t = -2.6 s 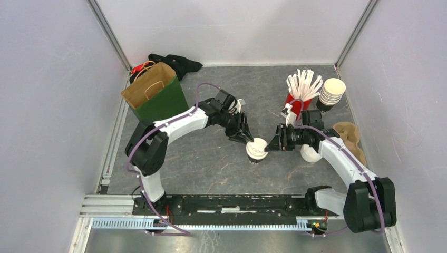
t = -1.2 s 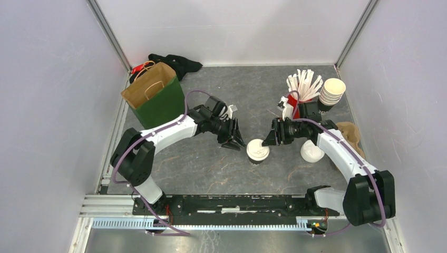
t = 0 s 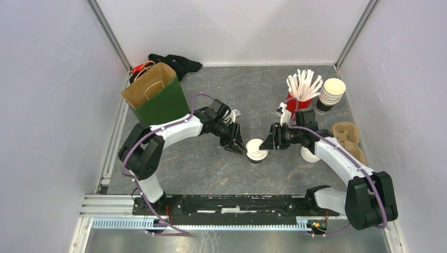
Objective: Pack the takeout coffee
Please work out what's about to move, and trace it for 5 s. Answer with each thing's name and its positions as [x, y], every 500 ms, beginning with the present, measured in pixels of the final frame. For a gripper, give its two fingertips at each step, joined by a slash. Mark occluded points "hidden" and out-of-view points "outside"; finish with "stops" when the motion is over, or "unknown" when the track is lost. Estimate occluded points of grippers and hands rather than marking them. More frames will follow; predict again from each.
black coffee cup with white lid: [256, 151] [260, 154] [263, 157] [267, 155] [264, 154] [263, 154] [266, 154] [266, 154] [265, 154] [269, 140] [270, 119]
robot's left gripper: [242, 154]/[245, 153] [243, 154]/[246, 153] [236, 149]/[242, 148] [237, 144]/[245, 143] [237, 147]/[246, 146] [235, 151]/[246, 149] [231, 152]/[243, 151] [231, 152]/[243, 151] [231, 152]/[243, 150] [230, 152]/[243, 150] [232, 142]/[245, 142]
robot's right gripper: [260, 148]/[265, 147] [260, 148]/[266, 147] [261, 140]/[273, 136] [262, 147]/[276, 140] [262, 148]/[277, 139] [255, 150]/[271, 138] [257, 152]/[273, 139] [257, 154]/[272, 142] [256, 154]/[271, 143] [262, 140]/[277, 132] [261, 112]/[276, 106]

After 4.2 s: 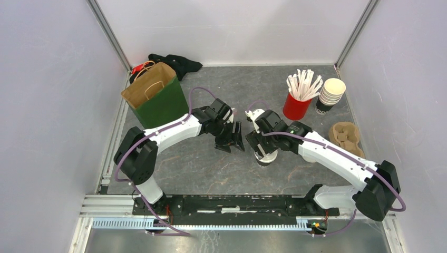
black coffee cup with white lid: [265, 154] [271, 131] [269, 111] [266, 106] stops
robot's left gripper: [231, 152]/[243, 150] [230, 149]/[243, 148] [231, 140]/[244, 141] [228, 140]/[242, 141] [230, 137]/[244, 138] [236, 117]/[251, 121] [230, 113]/[243, 118] [228, 120]/[241, 124] stops
robot's right gripper: [257, 153]/[271, 142] [265, 129]/[280, 123] [260, 104]/[275, 98] [258, 104]/[275, 98] [259, 95]/[277, 89] [298, 94]/[321, 91] [341, 88]/[358, 95] [344, 89]/[352, 92] [345, 92]/[347, 92] [347, 89]/[347, 89] [346, 93]/[346, 93]

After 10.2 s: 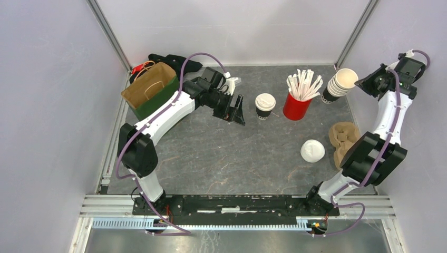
open black paper cup: [342, 82] [337, 91] [337, 92] [337, 94] [337, 96] [273, 137] [261, 153] stops
stack of paper cups: [338, 87] [332, 103] [328, 103] [325, 103] [321, 103] hidden [330, 100] [323, 103] [319, 104] [322, 103] [327, 101]
robot's left gripper: [232, 121]/[244, 125] [232, 121]/[244, 125] [234, 120]/[246, 124] [235, 119]/[247, 122] [234, 118]/[246, 121] [224, 114]/[238, 115] [223, 114]/[237, 114] [222, 117]/[236, 117] stops
robot's right gripper: [357, 83]/[357, 83] [350, 90]/[350, 90] [348, 91]/[348, 91] [355, 79]/[355, 79] [352, 93]/[352, 93] [272, 136]/[272, 136] [261, 131]/[274, 126] [315, 86]/[337, 91] [326, 80]/[343, 90] [314, 82]/[328, 88] [317, 87]/[333, 89]

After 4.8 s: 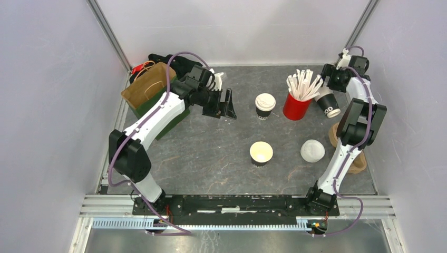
stack of paper cups: [327, 101] [329, 101] [328, 101] [327, 107] [331, 96] [336, 80] [332, 89] [331, 98] [329, 104] [325, 109] [325, 110]
robot's left gripper: [221, 117]/[235, 118] [221, 118]/[236, 119] [219, 118]/[234, 118] [219, 118]/[234, 118] [219, 126]/[233, 126] [221, 121]/[235, 121] [223, 119]/[236, 120] [223, 120]/[236, 121] [221, 123]/[234, 124] [220, 125]/[233, 127] [220, 126]/[232, 128]
robot's right gripper: [316, 84]/[331, 88] [316, 87]/[332, 87] [314, 90]/[331, 86] [315, 93]/[331, 91] [324, 82]/[341, 84] [332, 74]/[348, 80] [325, 85]/[340, 91] [324, 92]/[341, 99] [327, 92]/[345, 99] [328, 93]/[348, 99] [336, 99]/[355, 110]

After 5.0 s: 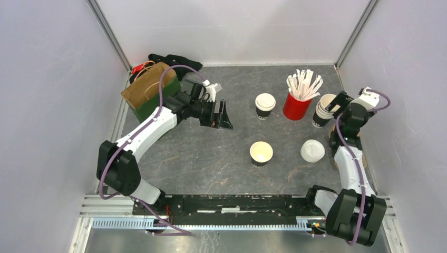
robot's right gripper: [336, 100]/[355, 111] [302, 136]/[314, 138] [297, 148]/[302, 148] [299, 148]/[301, 148] [300, 147]/[301, 147] [301, 148]/[301, 148] [305, 144]/[305, 144] [301, 144]/[301, 144] stops

